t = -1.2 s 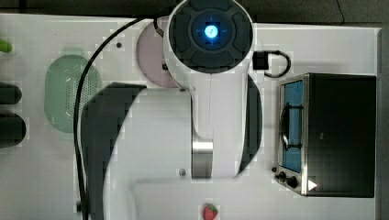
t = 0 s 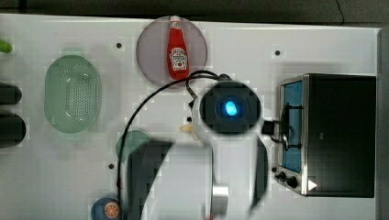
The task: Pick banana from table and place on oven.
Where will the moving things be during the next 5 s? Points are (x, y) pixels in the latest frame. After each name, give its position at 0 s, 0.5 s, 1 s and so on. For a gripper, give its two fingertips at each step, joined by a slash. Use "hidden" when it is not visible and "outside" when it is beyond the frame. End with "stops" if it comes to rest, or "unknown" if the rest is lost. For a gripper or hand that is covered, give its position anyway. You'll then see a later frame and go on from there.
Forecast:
peeled toy banana: (198, 131) hidden hidden hidden (198, 131) (199, 132) (200, 132) (221, 127) (260, 129) (317, 148) (333, 147)
gripper: (224, 145)/(202, 117) (217, 141)/(199, 119) (211, 141)/(194, 121) (214, 143)/(199, 124) (208, 136)/(201, 126) (206, 135)/(201, 129) (210, 142)/(203, 134) (217, 127)/(208, 115) (282, 128)/(275, 116) (345, 155)/(338, 147) (370, 158)/(352, 141)

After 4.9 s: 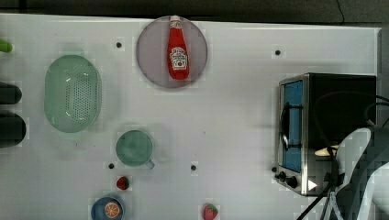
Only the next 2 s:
peeled toy banana: (336, 151) (324, 134) (324, 134) hidden (324, 134)
gripper: (367, 158)/(354, 145) (370, 143)/(341, 121) (338, 152)/(308, 126) (256, 153)/(222, 119) (210, 169)/(173, 132)

